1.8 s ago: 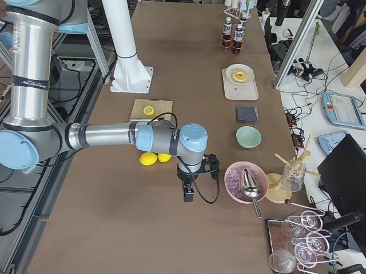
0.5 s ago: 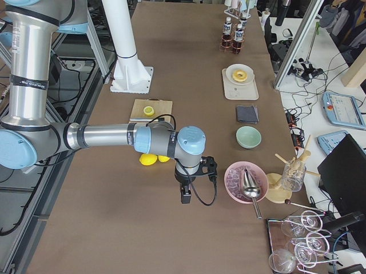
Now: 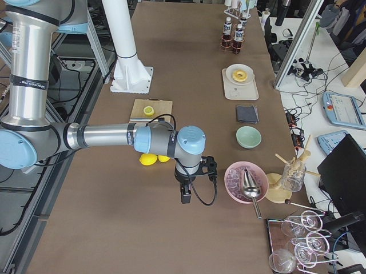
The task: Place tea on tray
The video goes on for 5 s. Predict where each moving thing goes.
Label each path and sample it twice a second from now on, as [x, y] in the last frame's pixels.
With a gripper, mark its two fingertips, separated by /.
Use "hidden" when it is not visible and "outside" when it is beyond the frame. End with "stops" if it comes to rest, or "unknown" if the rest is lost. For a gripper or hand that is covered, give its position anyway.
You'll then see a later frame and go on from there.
robot's left gripper: outside/[201, 2] outside/[201, 2] outside/[201, 2] outside/[201, 2] outside/[201, 2] outside/[201, 2] outside/[202, 1] outside/[207, 4] [217, 5]/[214, 10] [223, 9]/[220, 14] [227, 12]/[224, 18]
robot's right gripper: [182, 180]/[184, 200] [181, 180]/[183, 201] [181, 181]/[183, 201] [181, 181]/[183, 201] [180, 181]/[182, 202] [179, 182]/[181, 202] [180, 181]/[182, 202] [179, 182]/[181, 203] [177, 184]/[178, 204] stops

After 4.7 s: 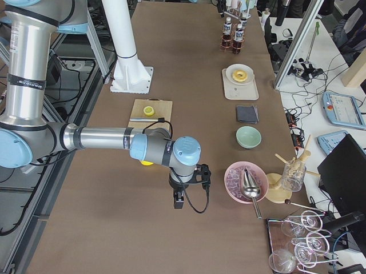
tea bottle with white cap: [227, 33] [227, 33] [227, 33] [227, 33] [227, 33] [227, 33] [227, 33] [227, 32] [227, 32] [227, 27] [228, 14]
robot's left gripper: [225, 11]/[223, 16] [227, 14]/[225, 19] [227, 16]/[226, 22] [228, 17]/[226, 23] [228, 17]/[227, 22] [228, 17]/[227, 22] [229, 17]/[229, 20] [229, 18]/[229, 20] [229, 18]/[229, 20] [231, 13]/[231, 14] outside

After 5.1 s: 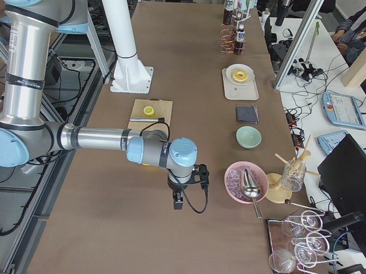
tea bottle with white cap: [228, 10] [220, 23] [212, 36] [203, 49] [195, 62] [189, 71] stops
robot's left gripper: outside outside [217, 14]/[217, 16] [199, 41]/[199, 44] [191, 54]/[191, 57] [191, 56]/[191, 59] [191, 55]/[191, 60] [195, 42]/[195, 50] [207, 28]/[206, 36] [213, 21]/[210, 28] [212, 12]/[211, 18]
robot's right gripper: [175, 184]/[176, 205] [177, 184]/[179, 204] [177, 183]/[179, 204] [177, 183]/[179, 203] [177, 182]/[180, 203] [177, 182]/[180, 203] [178, 181]/[180, 202] [188, 156]/[191, 175] [200, 118]/[201, 135] [200, 81]/[200, 94] [192, 49]/[192, 59]

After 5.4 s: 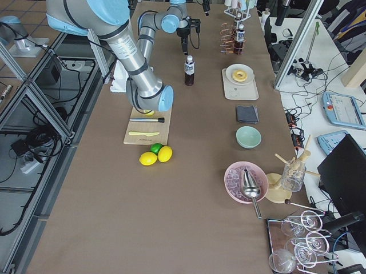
tea bottle with white cap: [189, 71] [189, 71] [189, 71] [189, 71] [190, 71] [207, 71] [240, 72] [243, 75] [245, 78] [244, 80] [243, 82]
robot's right gripper: [187, 45]/[187, 55] [191, 50]/[191, 59] [190, 55]/[190, 64] [189, 56]/[189, 62] [191, 56]/[191, 59] [210, 51]/[210, 55] [241, 55]/[243, 58] [250, 62]/[252, 65] [248, 63]/[249, 66] [246, 66]/[247, 69] [245, 68]/[247, 72]

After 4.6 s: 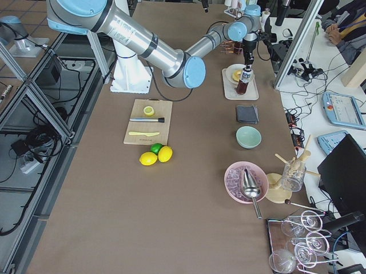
robot's left gripper: [208, 6]/[207, 11] [208, 6]/[207, 11] [207, 6]/[206, 11] [204, 2]/[202, 7] [199, 2]/[197, 6] outside/[200, 4] outside outside outside stops
robot's right gripper: [246, 67]/[247, 70] [245, 68]/[247, 72] [248, 64]/[252, 74] [240, 86]/[246, 98] [221, 127]/[230, 141] [203, 153]/[211, 168] [188, 165]/[195, 182] [186, 169]/[193, 186] [188, 168]/[195, 186] stops

